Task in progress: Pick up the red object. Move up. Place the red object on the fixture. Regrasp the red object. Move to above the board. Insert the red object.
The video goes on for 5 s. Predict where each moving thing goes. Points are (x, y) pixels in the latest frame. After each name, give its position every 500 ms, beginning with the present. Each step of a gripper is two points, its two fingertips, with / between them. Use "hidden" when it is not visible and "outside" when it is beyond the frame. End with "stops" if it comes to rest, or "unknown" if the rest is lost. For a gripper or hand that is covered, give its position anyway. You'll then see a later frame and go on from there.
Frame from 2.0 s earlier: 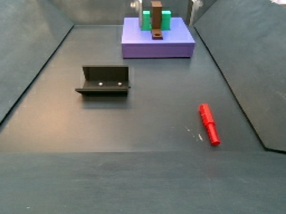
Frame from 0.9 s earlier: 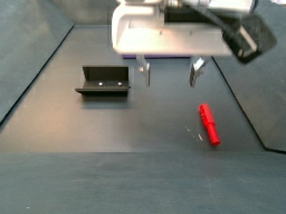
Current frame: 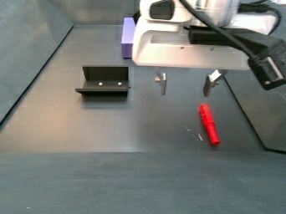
gripper: (162, 91)/(201, 94) (172, 94)/(211, 96) (178, 99)/(216, 101) (183, 106)/(220, 108) (183, 108)/(219, 109) (184, 108)/(219, 109) (186, 112)/(223, 113) (187, 112)/(223, 112) (187, 112)/(223, 112) (187, 111)/(223, 113) (185, 112)/(221, 114)

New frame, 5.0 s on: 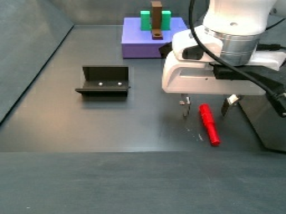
red stepped peg: (209, 123) (208, 124) (209, 120) (211, 116) (210, 113) (217, 101) (193, 61) (169, 30) (154, 21) (142, 17) (130, 27)
gripper: (185, 112)/(221, 114) (194, 113)/(210, 114) (197, 110)/(213, 111) (197, 106)/(213, 107) (197, 106)/(212, 107) (201, 90)/(219, 92) (181, 54)/(199, 56) (161, 22)/(179, 24) (144, 11)/(162, 14) (132, 9)/(149, 10) (121, 18)/(137, 20)

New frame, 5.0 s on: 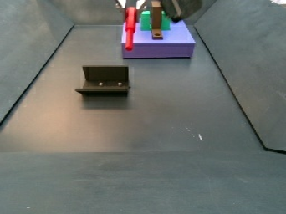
red stepped peg: (130, 27) (116, 36) (109, 43) (103, 50) (102, 57) (103, 64) (102, 69) stops
gripper: (121, 18)/(137, 20) (108, 25)/(124, 27) (100, 34)/(115, 35) (94, 41)/(109, 42) (94, 44)/(109, 45) (95, 53)/(109, 54) (94, 58)/(108, 59) (82, 49)/(115, 53) (77, 26)/(113, 32) (78, 24)/(112, 31) (81, 26)/(113, 31)

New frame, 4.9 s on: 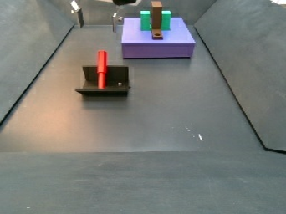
red stepped peg: (102, 68) (102, 68) (102, 68) (102, 68) (102, 68) (102, 68) (101, 69) (100, 69) (100, 69) (99, 69) (90, 31)
gripper: (80, 25)/(112, 30) (76, 34)/(107, 39) (77, 48)/(109, 51) (79, 54)/(112, 57) (81, 58)/(114, 62) (82, 58)/(115, 61) (82, 62)/(114, 65) (91, 63)/(106, 64) (92, 63)/(106, 64) (91, 63)/(106, 64) (81, 24)/(98, 26)

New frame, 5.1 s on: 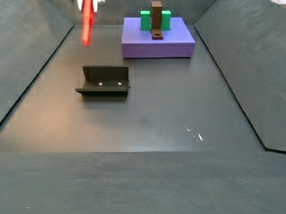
red stepped peg: (88, 21) hidden hidden hidden hidden (143, 0) (145, 3) (148, 6) (151, 9) (153, 12) (154, 14)
gripper: (78, 10)/(96, 12) outside outside outside outside outside outside outside (141, 2)/(154, 3) (147, 6)/(159, 6) (148, 9)/(160, 9)

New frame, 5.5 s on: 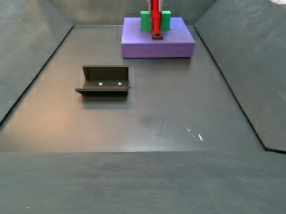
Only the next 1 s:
gripper: (148, 9)/(160, 10) (148, 12)/(160, 13) (150, 15)/(162, 16)

